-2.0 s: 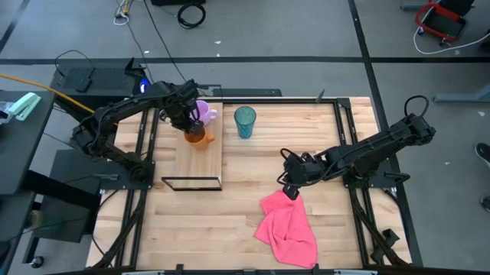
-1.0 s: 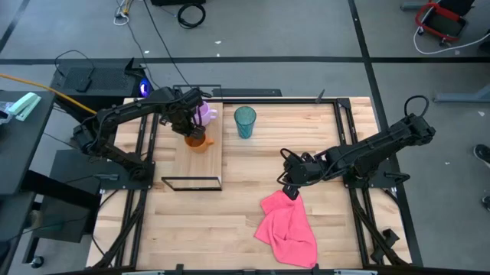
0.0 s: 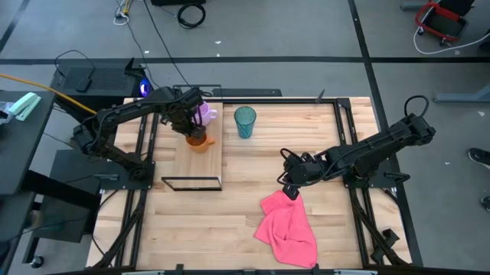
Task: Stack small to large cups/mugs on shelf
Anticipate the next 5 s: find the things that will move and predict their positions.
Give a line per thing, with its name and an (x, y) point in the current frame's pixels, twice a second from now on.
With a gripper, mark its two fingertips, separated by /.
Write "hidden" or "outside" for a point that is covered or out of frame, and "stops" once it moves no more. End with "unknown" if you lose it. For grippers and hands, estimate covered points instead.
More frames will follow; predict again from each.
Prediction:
robot's left gripper: (189, 134)/(192, 136) (190, 135)/(193, 136) (190, 129)/(194, 131) (190, 111)/(194, 112) (191, 114)/(194, 116) (184, 101)/(187, 104) (172, 76)/(174, 78) (172, 77)/(174, 78) (169, 93)/(170, 93) (163, 94)/(164, 94) (164, 92)/(164, 93)
robot's right gripper: (283, 180)/(285, 178) (283, 180)/(285, 178) (283, 180)/(284, 178) (282, 179)/(284, 176) (273, 154)/(275, 151) (274, 101)/(277, 100) (280, 86)/(282, 85) (264, 89)/(266, 88) (255, 83)/(257, 82) (248, 103)/(250, 101) (250, 103)/(252, 101)

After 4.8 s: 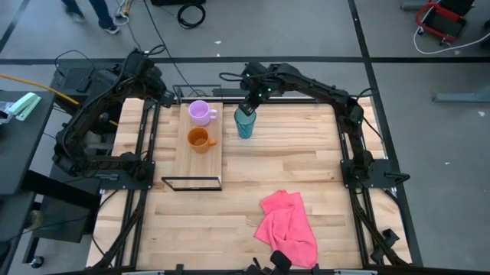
teal translucent cup: (245, 121) (245, 121) (245, 121) (246, 122) (247, 123) (247, 127) (242, 140) (234, 163) (235, 161) (234, 164) (234, 166)
robot's left gripper: (163, 93)/(164, 93) (164, 92)/(165, 93) (164, 92)/(165, 92) (164, 92)/(165, 92) (164, 92)/(165, 92) (164, 92)/(165, 92) (164, 92)/(166, 93) (171, 96)/(172, 97) (180, 104)/(181, 105) (184, 108)/(185, 109) (185, 109)/(186, 110)
robot's right gripper: (248, 105)/(250, 103) (253, 107)/(255, 105) (252, 109)/(254, 107) (253, 113)/(255, 111) (252, 113)/(254, 112) (252, 113)/(252, 113) (248, 130)/(248, 130) (237, 150)/(237, 150) (238, 149)/(238, 149) (238, 153)/(238, 153) (235, 155)/(236, 153)

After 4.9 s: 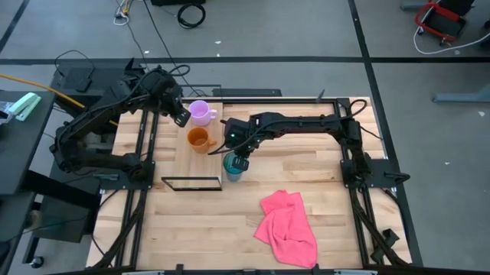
teal translucent cup: (234, 167) (233, 165) (234, 164) (234, 164) (234, 164) (234, 164) (236, 164) (238, 152) (215, 137) (196, 154) (191, 159)
robot's left gripper: (185, 109)/(186, 110) (188, 113)/(189, 115) (196, 129)/(198, 132) (222, 148)/(224, 151) (225, 150)/(229, 153) (226, 153)/(230, 156) (230, 156)/(230, 156) (229, 139)/(229, 139) (206, 128)/(206, 128) (184, 146)/(184, 146) (184, 155)/(184, 155)
robot's right gripper: (236, 154)/(236, 154) (234, 154)/(235, 151) (242, 147)/(243, 143) (272, 149)/(273, 145) (302, 159)/(303, 155) (302, 159)/(304, 156) (301, 160)/(302, 157) (300, 160)/(301, 156) stops

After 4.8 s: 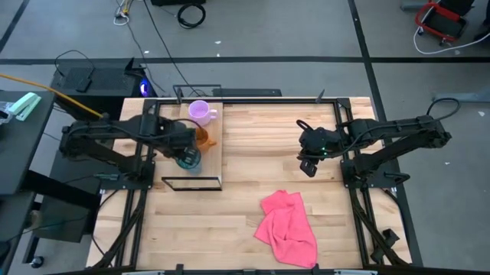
robot's left gripper: (181, 153)/(181, 153) (186, 157)/(186, 157) (186, 157)/(187, 157) (184, 155)/(188, 157) (183, 152)/(187, 154) (194, 136)/(196, 138) (182, 111)/(181, 115) (181, 89)/(183, 93) (149, 48)/(153, 50) (135, 48)/(140, 50) (127, 72)/(132, 73)
robot's right gripper: (298, 158)/(299, 155) (297, 158)/(299, 155) (297, 158)/(299, 155) (297, 158)/(299, 155) (296, 158)/(298, 155) (292, 163)/(293, 160) (310, 139)/(309, 135) (326, 128)/(324, 123) (341, 92)/(341, 86) (387, 77)/(387, 71) (375, 93)/(375, 88)

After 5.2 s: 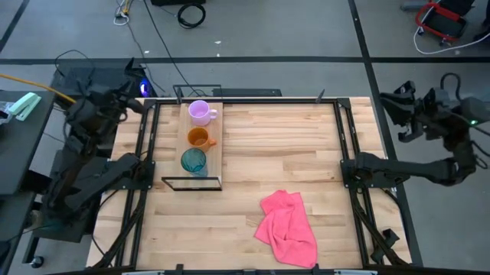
robot's left gripper: (131, 79)/(135, 80) (132, 86)/(136, 86) (117, 92)/(121, 92) (134, 96)/(136, 96) (145, 102)/(148, 102) (149, 102)/(152, 102) (152, 102)/(154, 102) (154, 105)/(157, 105) (156, 109)/(159, 109) stops
robot's right gripper: (379, 98)/(378, 94) (387, 104)/(387, 100) (395, 102)/(394, 98) (365, 109)/(364, 106) (344, 117)/(343, 114) (334, 118)/(333, 116) (332, 119)/(331, 117) (327, 122)/(327, 119) (319, 129)/(320, 126) (319, 128)/(320, 125) (321, 124)/(322, 121)

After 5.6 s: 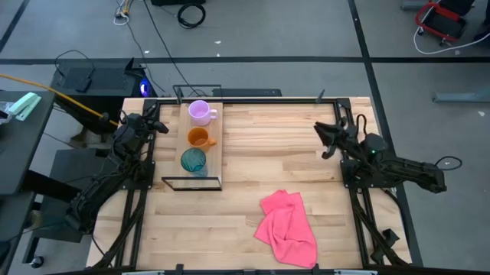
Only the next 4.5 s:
robot's right gripper: (314, 126)/(315, 123) (321, 114)/(324, 113) stops

